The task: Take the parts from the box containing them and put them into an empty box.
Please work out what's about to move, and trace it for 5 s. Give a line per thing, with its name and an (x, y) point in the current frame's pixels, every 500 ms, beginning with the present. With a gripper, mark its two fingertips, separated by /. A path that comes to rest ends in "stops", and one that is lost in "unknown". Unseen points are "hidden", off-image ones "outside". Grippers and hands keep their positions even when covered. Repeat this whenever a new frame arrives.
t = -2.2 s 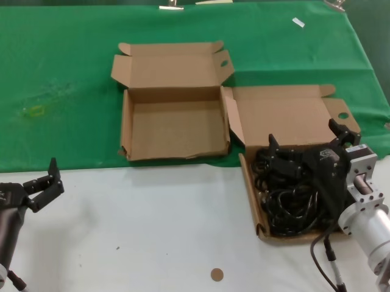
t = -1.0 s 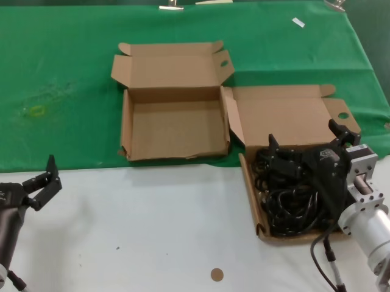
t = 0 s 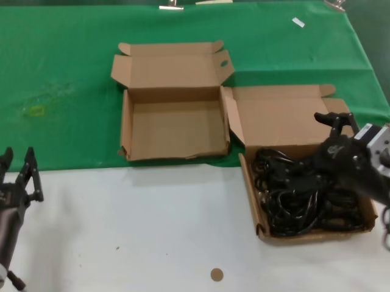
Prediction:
black bundled power cord: (302, 198) (302, 198) (302, 198) (302, 198) (304, 200) (306, 203) (305, 198) (288, 168) (257, 135) (221, 124) (185, 113)
robot's left gripper: (11, 153)/(35, 151) (20, 151)/(27, 151) stops
robot's right gripper: (275, 161)/(317, 118) (308, 196)/(326, 138) (334, 224)/(333, 162) (333, 221)/(329, 168) (325, 209)/(322, 176) (319, 199)/(318, 183) (322, 193)/(321, 187) (313, 159)/(313, 154) (270, 127)/(270, 122) (228, 113)/(228, 108) (191, 105)/(191, 100)

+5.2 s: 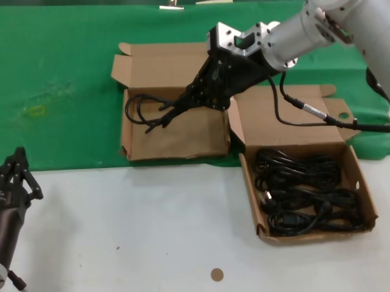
black bundled power cord: (171, 109) (175, 107) (175, 129) stops
robot's left gripper: (21, 151)/(26, 151) (21, 151)/(26, 151) (21, 151)/(26, 151) (21, 151)/(26, 151) (16, 152)/(30, 151) (7, 154)/(38, 152) outside/(50, 156) outside/(55, 158) stops
robot's right gripper: (185, 101)/(185, 97) (188, 99)/(188, 94) (187, 97)/(187, 85) (189, 103)/(191, 76) (179, 117)/(188, 71) (172, 125)/(194, 78) (184, 128)/(219, 88) (214, 132)/(260, 102) (258, 137)/(313, 119) (273, 139)/(330, 124) (273, 139)/(330, 124)

